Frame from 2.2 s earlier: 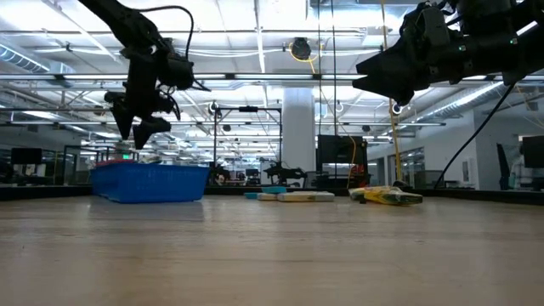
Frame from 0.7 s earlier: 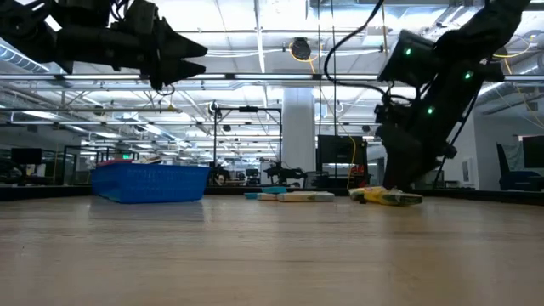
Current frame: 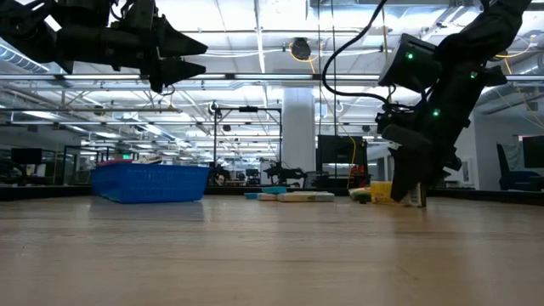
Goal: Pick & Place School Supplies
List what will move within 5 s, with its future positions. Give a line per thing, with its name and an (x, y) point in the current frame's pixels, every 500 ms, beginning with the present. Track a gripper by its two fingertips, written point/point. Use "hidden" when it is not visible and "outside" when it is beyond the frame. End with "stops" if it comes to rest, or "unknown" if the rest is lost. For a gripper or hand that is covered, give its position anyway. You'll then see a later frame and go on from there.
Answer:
yellow crayon box: (398, 194) (394, 192) (373, 164) (348, 128) (322, 92) (317, 85) (318, 86) (303, 73) (233, 84) (173, 113) (140, 139)
robot's left gripper: (207, 68)/(208, 50) (207, 69)/(208, 49) (207, 68)/(208, 46) (235, 77)/(233, 53) (296, 71)/(295, 46) (306, 82)/(308, 59) (306, 77)/(307, 68) (302, 67)/(303, 64) (224, 73)/(226, 72) (161, 105)/(163, 105) (139, 127)/(142, 127)
robot's right gripper: (394, 201)/(405, 202) (406, 204)/(410, 203) (347, 160)/(348, 162) (321, 96)/(319, 98) (322, 99)/(321, 100) (322, 99)/(321, 101) (322, 99)/(321, 101) (323, 95)/(319, 103) (325, 97)/(321, 107) (326, 100)/(322, 109) (327, 102)/(322, 111)

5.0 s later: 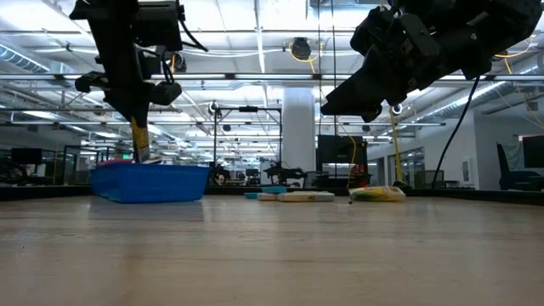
yellow crayon box: (140, 139) (140, 150) (136, 165) hidden hidden hidden hidden hidden hidden hidden hidden
yellow and green crayon box: (377, 194) (377, 194) (377, 194) (377, 194) (377, 194) (377, 194) (377, 194) (381, 191) (368, 171) (329, 126) (326, 105)
robot's left gripper: (139, 127)/(142, 127) (142, 139)/(144, 139) (136, 140)/(144, 145) (134, 129)/(148, 135) (182, 72)/(193, 68) (206, 25)/(210, 11) (205, 23)/(210, 9) (205, 25)/(210, 10) (206, 28)/(211, 11) (223, 72)/(229, 51) (270, 82)/(279, 59)
robot's right gripper: (327, 102)/(322, 111) (327, 102)/(323, 111) (327, 102)/(323, 111) (327, 103)/(323, 112) (332, 123)/(332, 126) (370, 174)/(372, 172) (379, 196)/(377, 192) (388, 202)/(387, 200) (379, 190)/(378, 190) (329, 133)/(328, 133) (325, 115)/(325, 112)

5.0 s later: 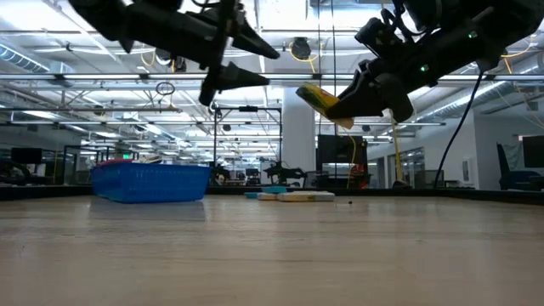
yellow and green crayon box: (326, 105) (326, 105) (326, 106) (327, 106) (326, 106) (322, 103) (302, 88) (282, 72) (245, 86) (172, 97) (142, 130)
robot's left gripper: (270, 82)/(279, 59) (289, 102)/(302, 81) (297, 106)/(309, 84) (315, 103)/(330, 84) (314, 108)/(328, 93) (316, 103)/(321, 97) (301, 81)/(305, 76) (277, 66)/(280, 63) (246, 81)/(250, 79) (168, 93)/(174, 92) (133, 118)/(139, 118)
robot's right gripper: (325, 115)/(325, 112) (327, 117)/(327, 113) (326, 115)/(326, 112) (327, 117)/(327, 113) (326, 116)/(326, 112) (326, 116)/(327, 112) (330, 109)/(334, 108) (355, 99)/(357, 100) (368, 103)/(369, 106) stops

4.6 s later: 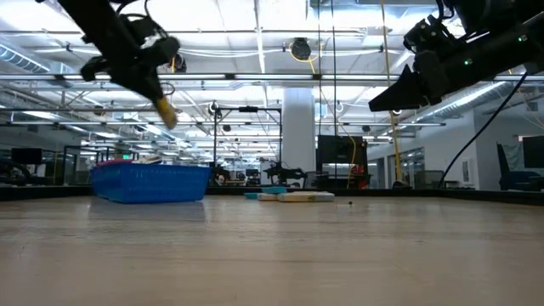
yellow and green crayon box: (162, 105) (138, 136) (139, 144) (139, 152) (137, 159) (137, 167) hidden hidden hidden hidden hidden
robot's left gripper: (157, 99)/(162, 98) (131, 126)/(138, 127) (130, 139)/(141, 141) (131, 141)/(143, 143) (136, 151)/(147, 153) (115, 164)/(127, 166) (104, 150)/(116, 152) (196, 67)/(201, 60) (208, 71)/(215, 54) (206, 76)/(214, 57) (206, 77)/(214, 54)
robot's right gripper: (368, 106)/(370, 108) (368, 104)/(369, 107) (367, 104)/(369, 106) (367, 103)/(369, 105) (367, 102)/(369, 104) (367, 102)/(369, 104) (367, 102)/(369, 104) (362, 124)/(365, 127) (316, 168)/(320, 170) (311, 203)/(311, 202) (344, 200)/(339, 201)

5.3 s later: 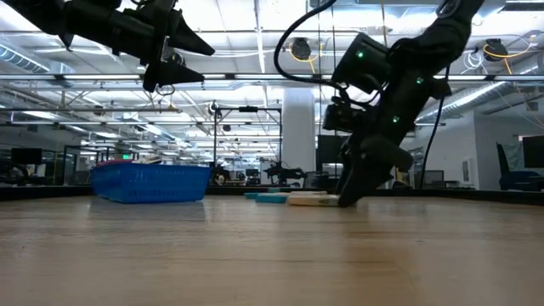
flat yellow and white box: (321, 201) (321, 201) (319, 183) (305, 138) (287, 106) (287, 101) (287, 97) (286, 95) (267, 91) (196, 99) (132, 128)
robot's left gripper: (206, 78)/(215, 54) (206, 78)/(215, 54) (205, 79)/(215, 52) (212, 98)/(225, 69) (245, 100)/(254, 64) (275, 101)/(289, 65) (275, 105)/(289, 74) (278, 97)/(285, 85) (273, 77)/(275, 73) (205, 78)/(207, 77) (131, 120)/(133, 120)
robot's right gripper: (342, 209)/(337, 203) (351, 218)/(349, 213) (342, 200)/(341, 198) (314, 142)/(315, 140) (301, 120)/(302, 117) (298, 115)/(300, 111) (299, 110)/(301, 105) (299, 109)/(301, 104) (302, 94)/(306, 93) (333, 74)/(332, 77) (333, 77)/(332, 79)

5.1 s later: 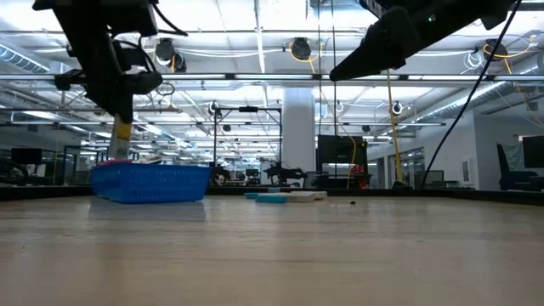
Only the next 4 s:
flat yellow and white box: (121, 137) (116, 147) (116, 154) hidden hidden hidden hidden hidden hidden
robot's left gripper: (127, 123)/(130, 123) (121, 142)/(124, 143) (124, 145)/(134, 148) (157, 136)/(167, 137) (222, 59)/(228, 55) (223, 74)/(232, 69) (223, 82)/(234, 77) (229, 78)/(240, 71) (231, 78)/(242, 68)
robot's right gripper: (332, 76)/(332, 78) (330, 73)/(331, 75) (330, 71)/(330, 74) (332, 87)/(333, 89) (322, 161)/(333, 160) (304, 190)/(316, 188) (310, 194)/(322, 192) (315, 202)/(323, 200) (328, 209)/(335, 204)

